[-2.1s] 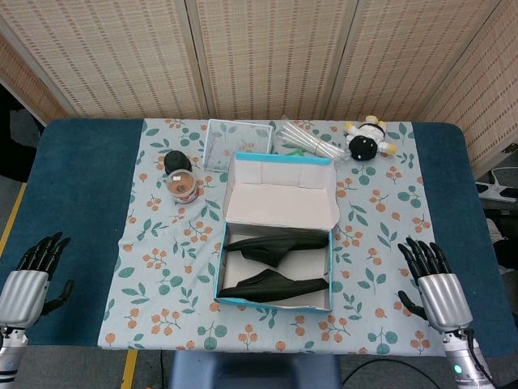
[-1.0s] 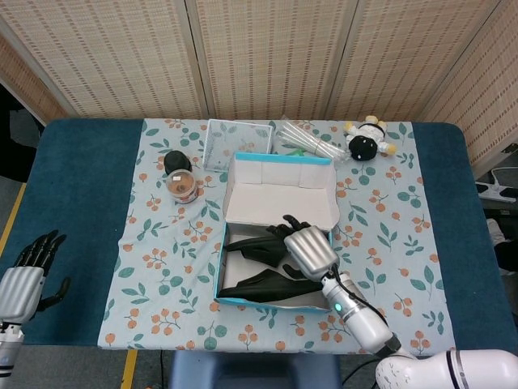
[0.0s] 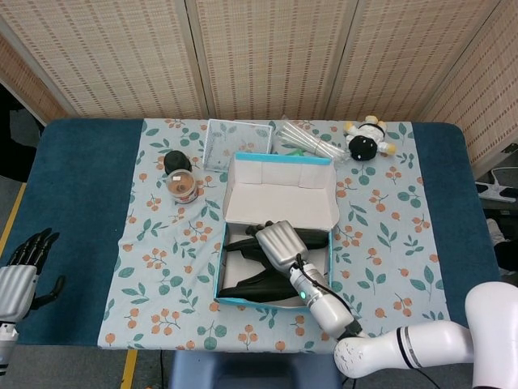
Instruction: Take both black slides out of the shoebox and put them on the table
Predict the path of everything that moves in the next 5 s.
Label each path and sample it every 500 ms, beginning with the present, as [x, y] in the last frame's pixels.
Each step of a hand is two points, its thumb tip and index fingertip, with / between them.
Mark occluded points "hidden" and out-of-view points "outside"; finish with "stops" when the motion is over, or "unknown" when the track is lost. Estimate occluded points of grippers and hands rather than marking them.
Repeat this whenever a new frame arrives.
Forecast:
black slide sandal: [276, 246] [276, 246] [276, 246] [276, 247] [277, 250] [276, 252] [272, 248] [264, 245] [257, 252] [249, 253] [241, 257]
black slide sandal: [272, 288] [272, 288] [272, 288] [272, 288] [272, 288] [270, 288] [260, 286] [251, 284] [248, 290] [240, 290] [234, 293]
open turquoise shoebox: [277, 233] [277, 233] [277, 233] [277, 233] [277, 233] [278, 234] [276, 236] [269, 238] [265, 240] [257, 239] [250, 239]
left robot hand: [62, 276]/[59, 233] [63, 275]/[60, 233] [62, 275]/[58, 232] [64, 275]/[61, 233] [66, 276]/[63, 233] [66, 276]/[64, 233] [69, 277]/[67, 234] [77, 280]/[76, 238] [88, 287]/[91, 244] [153, 309]/[170, 271] [188, 317]/[211, 283]
right robot hand: [262, 266]/[246, 232] [261, 261]/[245, 227] [261, 257]/[245, 224] [261, 260]/[246, 229] [258, 261]/[247, 235] [258, 262]/[249, 239] [259, 255]/[248, 231] [257, 248]/[244, 226] [253, 251]/[240, 232] [243, 252]/[230, 234] [234, 254]/[223, 238]

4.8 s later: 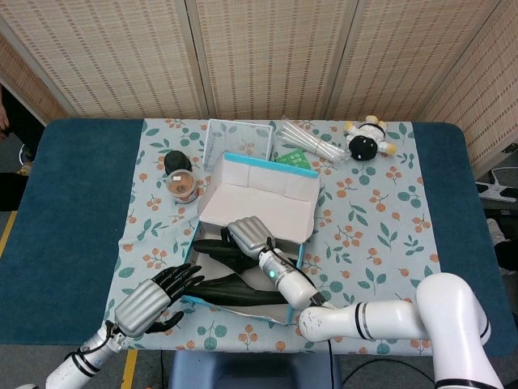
black slide sandal: [242, 257] [240, 258] [234, 263] [235, 253] [261, 211] [333, 217] [376, 230] [366, 224] stops
black slide sandal: [236, 292] [233, 294] [230, 297] [230, 297] [226, 297] [231, 293] stops
open turquoise shoebox: [251, 238] [248, 240] [243, 245] [241, 246] [242, 244] [248, 240] stops
left robot hand: [182, 313]/[204, 277] [196, 323]/[222, 291] [206, 324]/[231, 293] [206, 320]/[229, 291] [202, 313]/[222, 283] [208, 308]/[225, 278] [208, 306]/[229, 274] [211, 307]/[231, 274] [207, 305]/[227, 271] [191, 299]/[210, 263] [181, 290]/[197, 257]
right robot hand: [236, 254]/[223, 237] [233, 256]/[222, 239] [230, 261]/[219, 246] [232, 252]/[223, 233] [262, 211]/[261, 190] [333, 216]/[325, 195] [372, 226]/[367, 208] [376, 227]/[365, 186] [360, 236]/[344, 185] [301, 288]/[271, 241] [253, 308]/[222, 265]

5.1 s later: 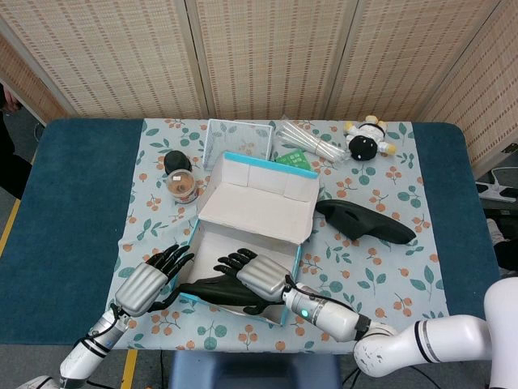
black slide sandal: [231, 291] [231, 292] [231, 293] [230, 287] [250, 274] [301, 257] [349, 258] [371, 264] [365, 265] [362, 275] [363, 284]
left robot hand: [180, 289]/[194, 255] [180, 289]/[195, 256] [180, 289]/[201, 261] [180, 292]/[204, 264] [180, 292]/[204, 260] [183, 289]/[202, 254] [180, 282]/[194, 244] [181, 284]/[194, 246] [183, 289]/[197, 252] [180, 292]/[194, 254] [182, 293]/[196, 256]
right robot hand: [244, 310]/[214, 267] [240, 301]/[215, 267] [240, 301]/[220, 276] [237, 298]/[216, 274] [256, 286]/[240, 262] [310, 272]/[299, 246] [360, 274]/[349, 248] [383, 282]/[374, 254] [371, 280]/[369, 246] [376, 300]/[361, 252] [386, 310]/[360, 264]

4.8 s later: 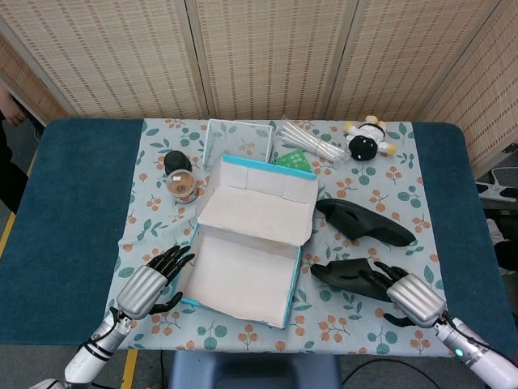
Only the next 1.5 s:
black slide sandal: [363, 222] [363, 222] [364, 219] [367, 205]
black slide sandal: [363, 279] [363, 291] [363, 301] [363, 301]
right robot hand: [385, 316]/[359, 273] [388, 300]/[362, 252] [388, 278]/[365, 228] [377, 238]/[367, 205]

